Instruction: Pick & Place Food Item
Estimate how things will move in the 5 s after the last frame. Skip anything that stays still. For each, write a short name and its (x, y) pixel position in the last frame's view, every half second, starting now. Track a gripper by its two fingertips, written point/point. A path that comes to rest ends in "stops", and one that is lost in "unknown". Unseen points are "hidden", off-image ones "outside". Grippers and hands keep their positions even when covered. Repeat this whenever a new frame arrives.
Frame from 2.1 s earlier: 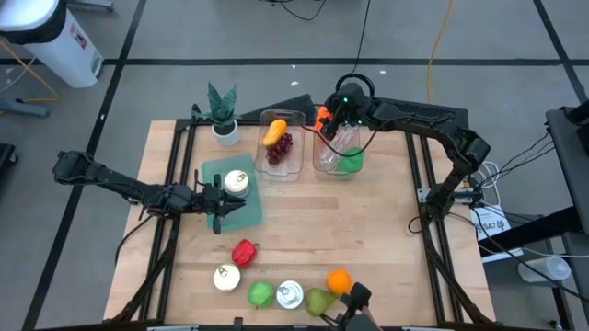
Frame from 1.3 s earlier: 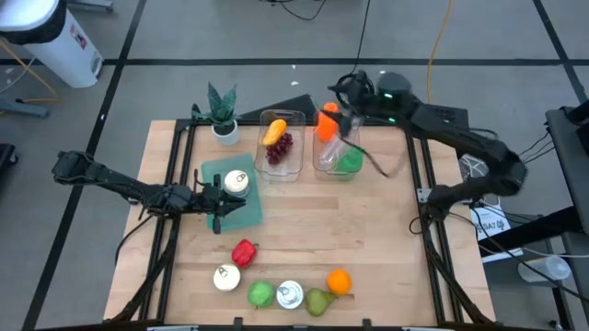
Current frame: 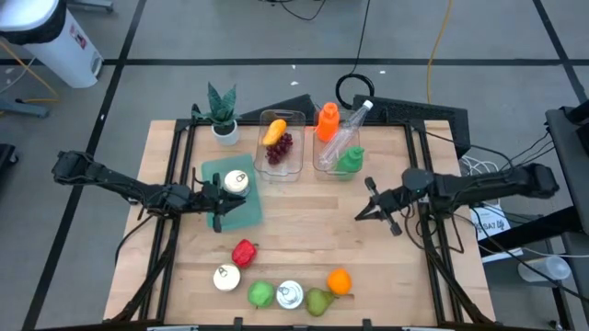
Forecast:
orange squeeze bottle: (328, 122) (328, 122) (328, 122) (328, 122) (328, 122) (327, 122) (331, 122) (337, 122) (342, 123) (343, 126) (343, 128)
clear plastic bottle: (343, 137) (343, 137) (343, 137) (343, 137) (343, 137) (343, 135) (347, 136) (352, 137) (358, 139) (358, 141) (358, 144)
green squeeze bottle: (349, 163) (349, 163) (349, 163) (349, 163) (348, 162) (349, 160) hidden hidden hidden hidden (363, 170)
clear plastic container: (337, 144) (337, 144) (337, 144) (337, 144) (337, 144) (337, 143) (341, 144) (346, 145) (351, 147) (352, 150) (352, 152)
robot's right gripper: (356, 218)/(356, 218) (335, 207)/(335, 207) (317, 193)/(316, 183) (320, 178)/(320, 166) (319, 178)/(319, 168) (323, 170)/(323, 163) (328, 170)/(328, 167) (329, 172)/(329, 172) (329, 173)/(330, 172) (337, 178)/(337, 177) (335, 181)/(336, 176)

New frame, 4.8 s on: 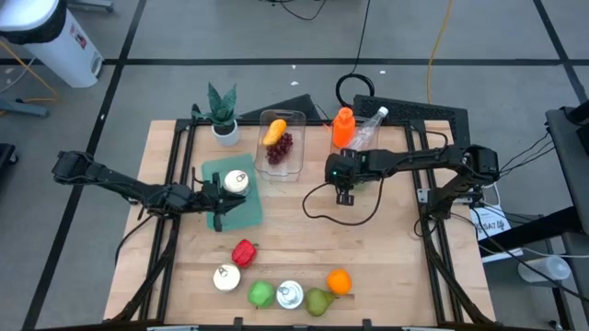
robot's left gripper: (246, 198)/(246, 201) (246, 198)/(246, 201) (246, 198)/(246, 201) (246, 198)/(246, 201) (252, 210)/(253, 213) (241, 252)/(243, 256) (241, 252)/(251, 273) (237, 246)/(249, 267) (241, 240)/(252, 262) (245, 245)/(253, 267) (247, 250)/(249, 266)
robot's right gripper: (336, 180)/(336, 178) (330, 185)/(331, 174) (367, 193)/(362, 178) (383, 225)/(382, 225) (377, 225)/(377, 225) (376, 226)/(376, 226) stops

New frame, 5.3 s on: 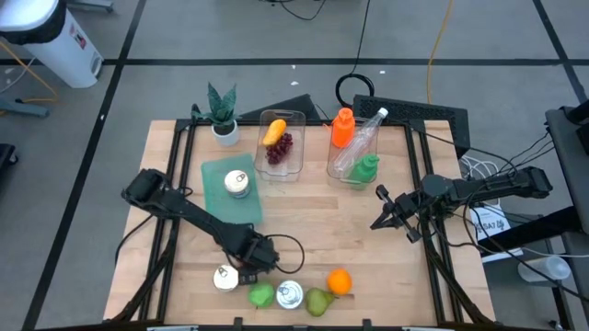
red bell pepper: hidden (247, 221) (221, 198) (220, 189) (241, 147) (274, 138) (284, 153) (286, 159) (291, 166) stops
robot's left gripper: (248, 250)/(249, 267) (256, 218)/(253, 238) (234, 191)/(232, 211) (233, 188)/(232, 206) (243, 130)/(253, 143) (278, 137)/(287, 149) (280, 150)/(288, 162) (279, 150)/(288, 168) (274, 140)/(284, 160) (285, 246)/(284, 250) (299, 293)/(298, 296)
robot's right gripper: (372, 227)/(372, 227) (372, 227)/(372, 227) (372, 227)/(372, 227) (367, 220)/(367, 220) (366, 219)/(366, 219) (364, 220)/(364, 220) (361, 222)/(361, 222) stops

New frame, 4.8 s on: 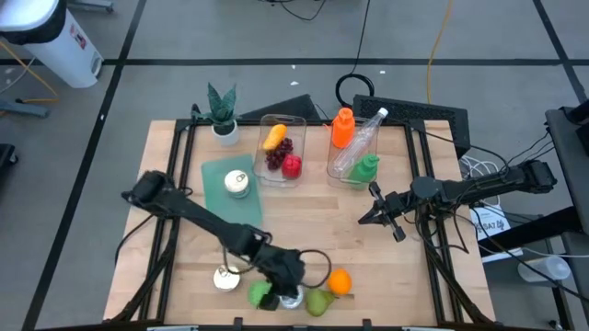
silver-topped can: (290, 294) (290, 294) (303, 252) (307, 236) (307, 234) (307, 234) (307, 234) (307, 234) (308, 231) (308, 227) (310, 225)
robot's left gripper: (298, 295)/(297, 298) (292, 285)/(293, 288) (300, 245)/(300, 247) (309, 227)/(310, 230) (282, 211)/(282, 214) (269, 201)/(269, 205) (269, 195)/(270, 198) (270, 198)/(270, 201) (270, 199)/(270, 202) (270, 200)/(271, 203) (283, 224)/(283, 229)
robot's right gripper: (359, 222)/(359, 222) (359, 221)/(359, 221) (359, 221)/(359, 221) (359, 221)/(359, 221) (355, 218)/(355, 218) (322, 219)/(322, 219) (314, 235)/(314, 234) (317, 246)/(315, 236) (318, 241)/(316, 236) (315, 235)/(314, 235) (313, 235)/(313, 235)

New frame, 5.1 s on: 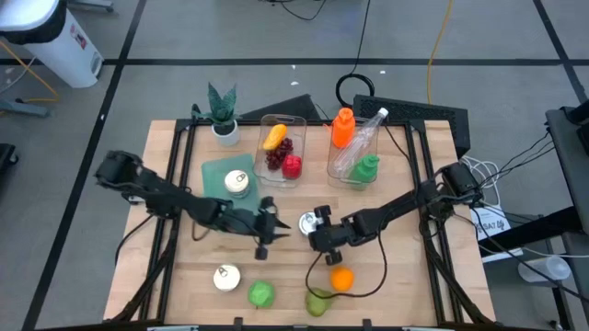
silver-topped can: (311, 224) (310, 225) (307, 223) (304, 225) (299, 222) (271, 214) (224, 217) hidden hidden hidden hidden
robot's left gripper: (291, 228)/(290, 235) (301, 227)/(297, 251) (301, 224)/(298, 248) (308, 217)/(306, 238) (308, 226)/(307, 235) (272, 206)/(274, 215) (219, 205)/(223, 213) (218, 202)/(222, 210) (220, 207)/(225, 217) (220, 205)/(231, 225) (233, 204)/(240, 219)
robot's right gripper: (313, 236)/(313, 236) (310, 237)/(310, 237) (306, 232)/(306, 232) (303, 232)/(303, 232) (304, 234)/(304, 233) (329, 230)/(326, 217) (346, 225)/(344, 216) stops

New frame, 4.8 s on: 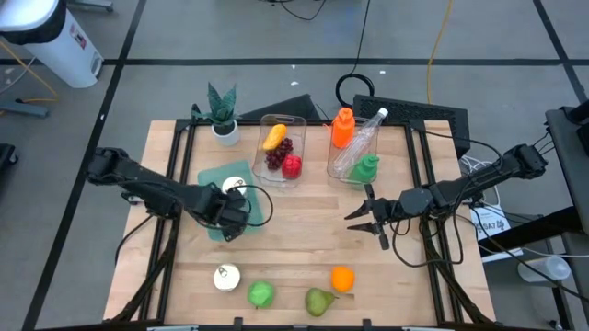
robot's left gripper: (221, 203)/(232, 223) (250, 224)/(249, 228) (261, 206)/(261, 209) (259, 202)/(259, 205) (259, 202)/(259, 205) (259, 204)/(259, 207) (258, 210)/(258, 213) stops
robot's right gripper: (347, 227)/(345, 219) (347, 226)/(345, 220) (347, 226)/(346, 220) (348, 226)/(346, 220) (353, 253)/(348, 241) (355, 297)/(337, 273) (350, 292)/(334, 268) (349, 286)/(334, 263) (345, 287)/(329, 266) (339, 289)/(323, 269) (339, 289)/(324, 268)

